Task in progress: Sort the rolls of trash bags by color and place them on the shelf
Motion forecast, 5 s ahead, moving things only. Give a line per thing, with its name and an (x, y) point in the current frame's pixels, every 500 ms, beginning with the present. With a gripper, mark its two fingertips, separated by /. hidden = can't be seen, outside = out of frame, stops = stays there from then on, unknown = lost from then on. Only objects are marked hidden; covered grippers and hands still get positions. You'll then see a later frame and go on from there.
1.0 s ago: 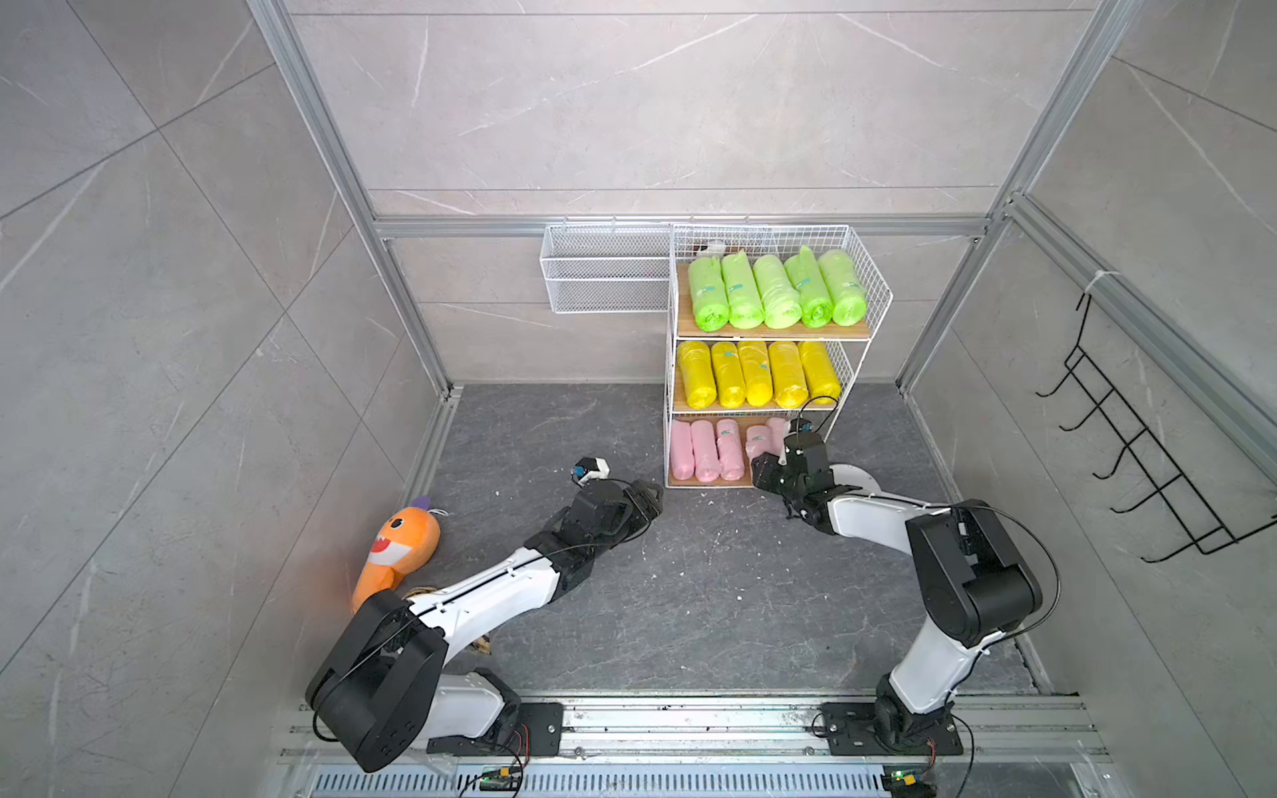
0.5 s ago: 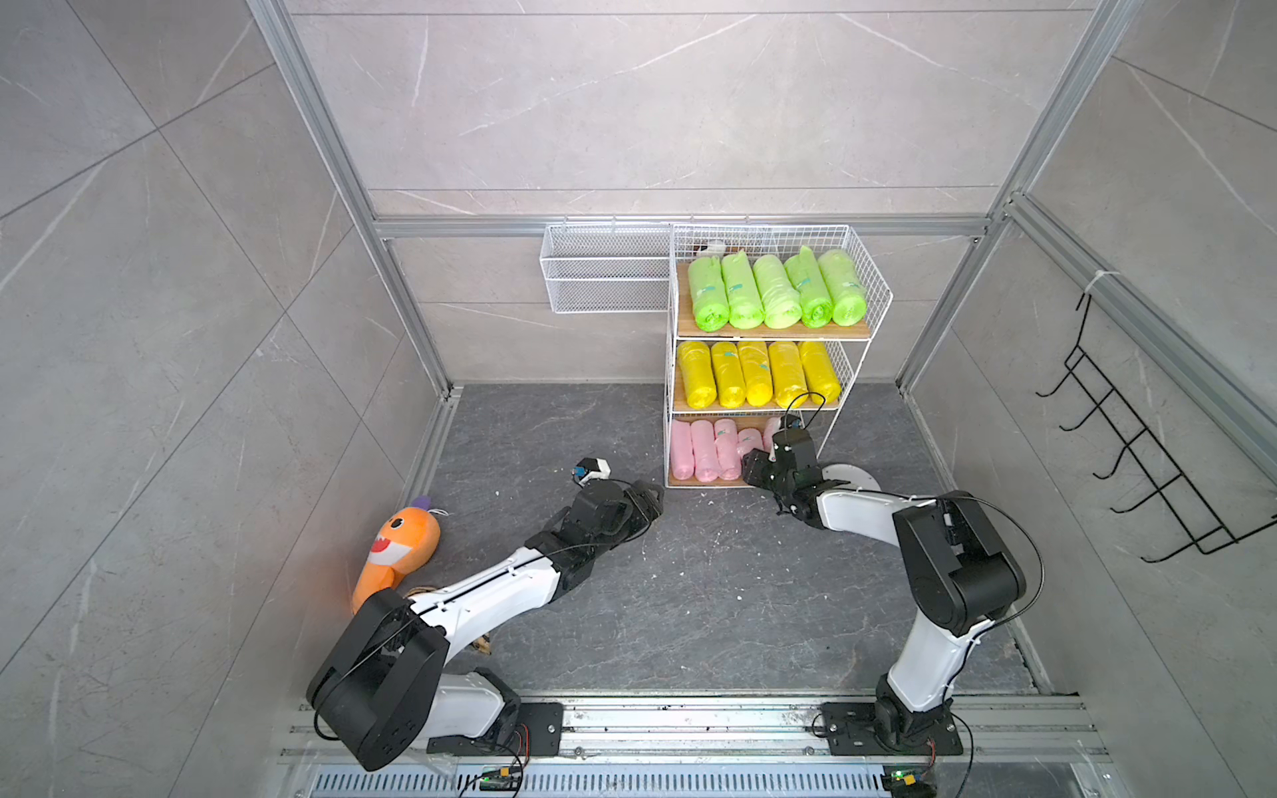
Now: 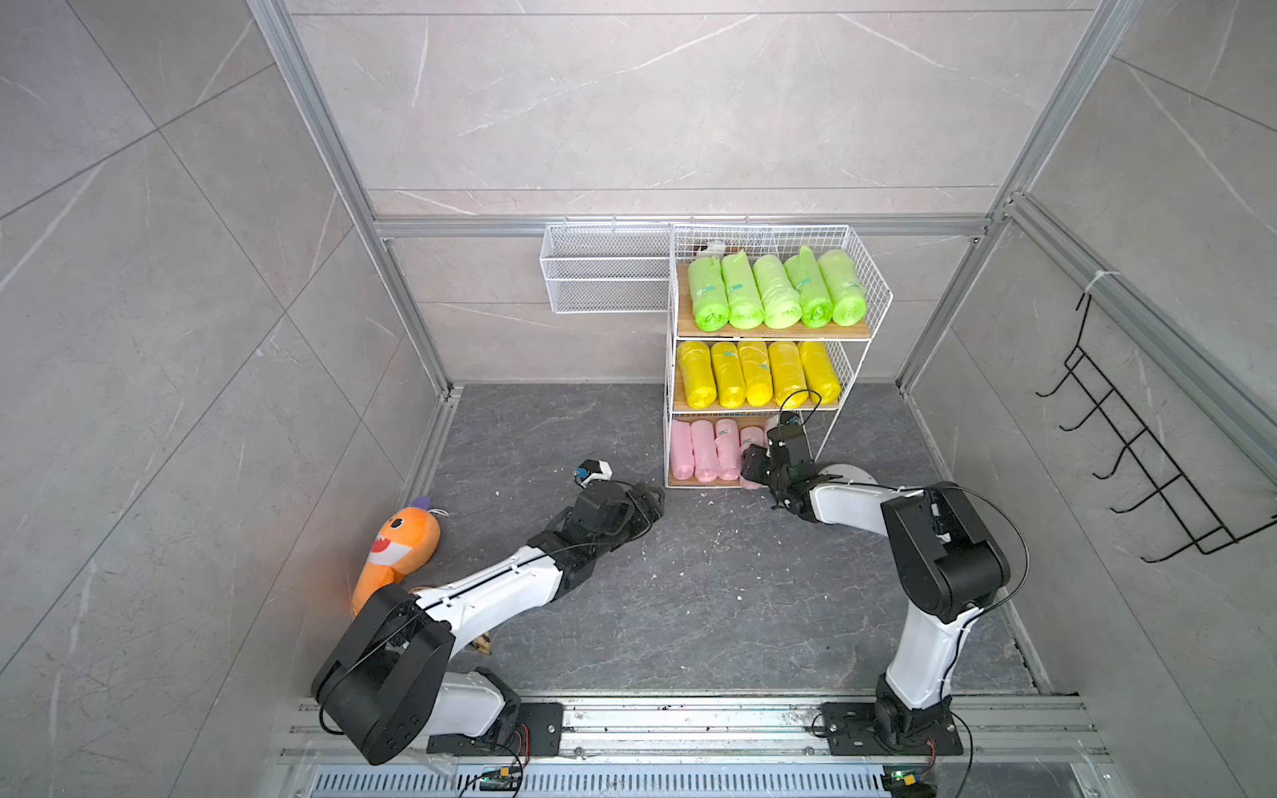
robot's left gripper: (635, 514)/(663, 493) (635, 515)/(663, 494) (642, 514)/(671, 496) (655, 509)/(686, 501) (658, 512)/(691, 506) (652, 507)/(686, 501) (599, 471)/(642, 464) (519, 478)/(571, 461) (474, 505)/(524, 489) (466, 512)/(516, 497) (460, 513)/(508, 497)
robot's right gripper: (744, 453)/(765, 460) (748, 458)/(772, 464) (745, 488)/(758, 492) (743, 483)/(753, 486) (743, 470)/(754, 475) (757, 472)/(773, 477) (802, 478)/(840, 480) (840, 482)/(901, 487) (819, 500)/(874, 500) (815, 497)/(867, 497) (826, 486)/(876, 489)

